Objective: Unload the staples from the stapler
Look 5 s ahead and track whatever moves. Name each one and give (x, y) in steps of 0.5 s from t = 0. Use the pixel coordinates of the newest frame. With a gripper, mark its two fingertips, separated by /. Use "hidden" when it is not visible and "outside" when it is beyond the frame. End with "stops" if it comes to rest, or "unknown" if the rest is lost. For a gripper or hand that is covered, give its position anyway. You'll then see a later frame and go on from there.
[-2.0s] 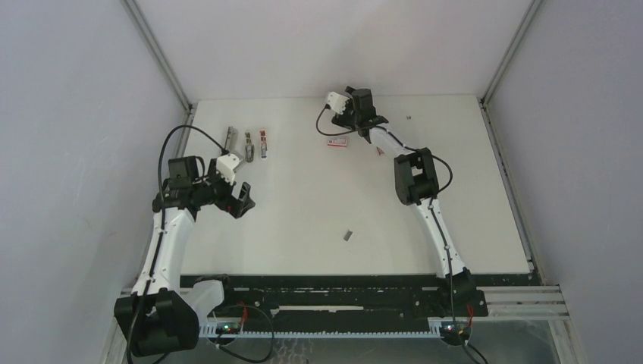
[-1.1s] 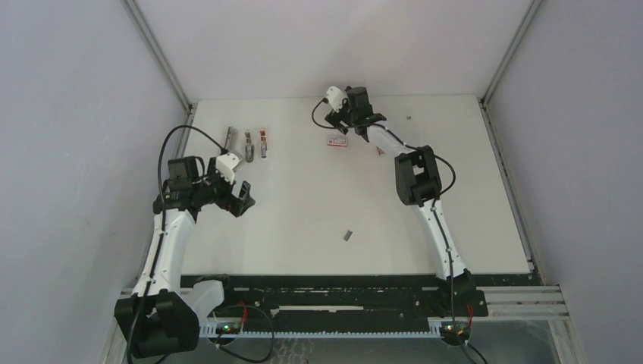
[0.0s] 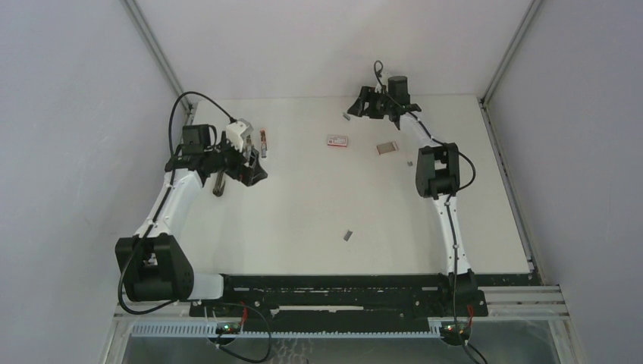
grey staple strip: (346, 116) (346, 116) (343, 117) (341, 118) (329, 122) (329, 123) (329, 123) (329, 123) hidden (323, 124) (323, 124)
robot's left gripper: (248, 161)/(267, 174) (252, 158)/(270, 168) (251, 152)/(269, 161) (250, 150)/(268, 159) (250, 149)/(268, 158) (247, 148)/(266, 157) (239, 148)/(261, 156) (236, 147)/(258, 156) (232, 147)/(256, 155) (264, 89)/(287, 101) (301, 87)/(320, 92)
robot's right gripper: (348, 112)/(361, 113) (342, 114)/(353, 121) (341, 105)/(352, 114) (333, 106)/(343, 116) (322, 110)/(332, 120) (319, 112)/(330, 121) (318, 115)/(334, 124) (314, 117)/(330, 125) (306, 119)/(323, 126) (322, 105)/(338, 107) (357, 103)/(375, 103)

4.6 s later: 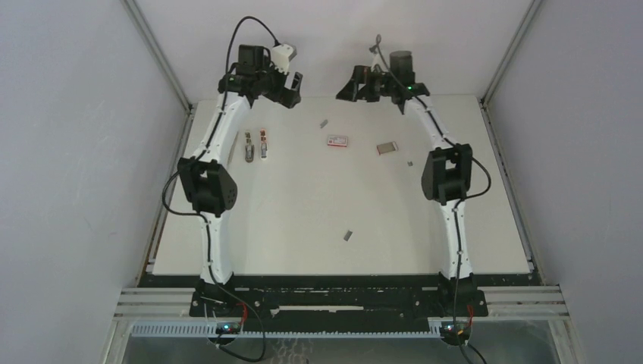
grey staple strip: (323, 124) (323, 124) (323, 124) (323, 124) (327, 125) (329, 126) (332, 130) (342, 139) (345, 142) stops
robot's left gripper: (278, 87)/(299, 99) (308, 94)/(325, 96) (319, 110)/(330, 103) (324, 113)/(332, 104) (328, 120)/(336, 109) (329, 120)/(336, 109) (336, 125)/(343, 115) (350, 132)/(357, 124) (343, 131)/(354, 120) (306, 116)/(317, 106) (283, 127)/(295, 118)
robot's right gripper: (338, 97)/(354, 97) (355, 106)/(373, 106) (353, 114)/(369, 119) (355, 115)/(370, 123) (356, 111)/(370, 119) (355, 111)/(369, 119) (359, 114)/(373, 123) (372, 110)/(386, 120) (364, 123)/(382, 130) (346, 127)/(366, 132) (338, 138)/(358, 142)

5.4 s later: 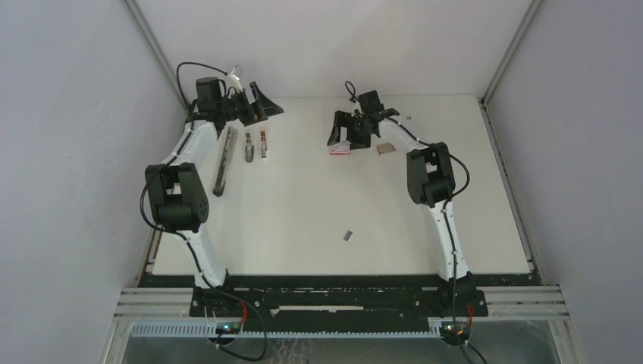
grey staple strip: (346, 143) hidden (346, 143) (346, 143) (346, 143) (347, 144) (344, 151) (344, 167) (344, 186) (341, 194) (341, 194)
red and white staple box: (340, 149) (319, 151) (318, 151) (318, 151) (318, 151) (318, 151) (318, 151) (318, 151) hidden hidden (318, 151)
robot's left gripper: (269, 116)/(282, 110) (264, 115)/(278, 110) (288, 118)/(302, 112) (335, 124)/(349, 115) (347, 131)/(359, 119) (355, 137)/(367, 126) (351, 145)/(364, 136) (349, 162)/(363, 153) (349, 183)/(364, 177) (334, 184)/(348, 178) (309, 159)/(318, 153)
robot's right gripper: (328, 145)/(349, 149) (311, 145)/(332, 146) (336, 125)/(358, 123) (369, 125)/(390, 125) (382, 124)/(403, 125) (391, 117)/(412, 121) (393, 112)/(414, 116) (400, 105)/(421, 111) (415, 104)/(431, 117) (411, 101)/(423, 116) (404, 97)/(413, 115)

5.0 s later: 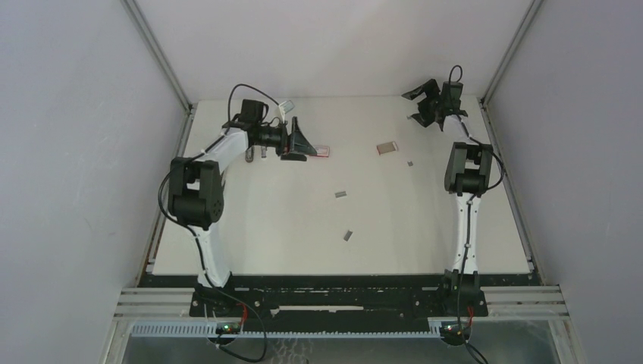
small staple piece: (409, 118) (402, 120) (383, 127) (371, 133) hidden hidden hidden (363, 140) (362, 141) (362, 142) (353, 157)
robot's left gripper: (308, 159)/(317, 153) (303, 158)/(312, 153) (300, 156)/(308, 151) (295, 152)/(303, 148) (289, 157)/(297, 153) (286, 159)/(294, 156) (282, 159)/(290, 156) (280, 158)/(289, 156) (273, 162)/(282, 159) (264, 163)/(274, 161) (261, 163)/(271, 161)
robot's right gripper: (403, 96)/(412, 115) (393, 96)/(401, 115) (374, 104)/(382, 123) (354, 116)/(364, 133) (340, 128)/(354, 143) (337, 134)/(352, 149) (348, 122)/(364, 137) (354, 108)/(371, 120) (352, 121)/(370, 133) (346, 127)/(363, 139) (336, 142)/(353, 153)

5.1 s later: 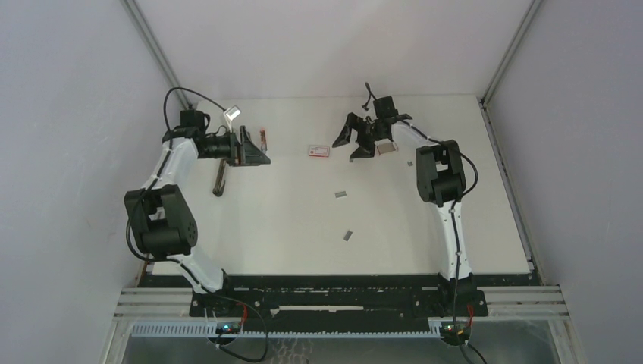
small staple piece: (352, 160) (347, 180) (347, 182) (347, 182) (347, 182) (347, 182) (347, 182) (347, 182) hidden hidden hidden
robot's left gripper: (261, 162)/(270, 161) (257, 162)/(268, 163) (246, 158)/(262, 163) (224, 160)/(246, 168) (214, 174)/(238, 184) (218, 175)/(242, 185) (220, 175)/(243, 185) stops
robot's right gripper: (333, 147)/(350, 158) (327, 175)/(346, 179) (343, 142)/(366, 133) (394, 139)/(416, 135) (406, 149)/(416, 147) (413, 150)/(417, 149) (378, 161)/(382, 158) (348, 171)/(349, 167) (339, 186)/(339, 181) (339, 190)/(340, 185) (340, 192)/(341, 187)

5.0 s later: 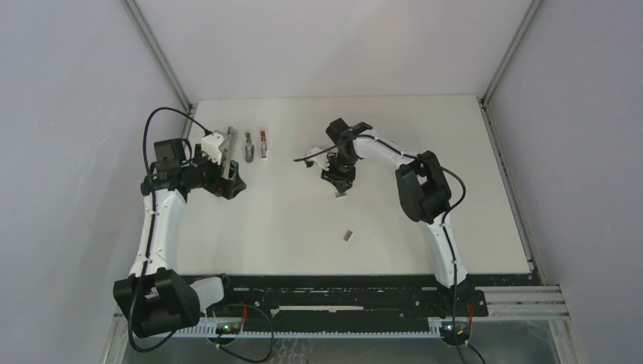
grey staple strip: (341, 194) (341, 194) (341, 194) (340, 193) (337, 188) (340, 171) (362, 144) (381, 137) (383, 142) (383, 147) (384, 149)
robot's right gripper: (340, 192)/(341, 187) (341, 193)/(341, 188) (340, 193)/(341, 189) (340, 193)/(340, 190) (339, 191)/(339, 191) (339, 171)/(340, 171) (363, 144)/(363, 144) (384, 135)/(384, 135) (384, 139)/(385, 139) (386, 146)/(386, 146) (387, 148)/(387, 148)

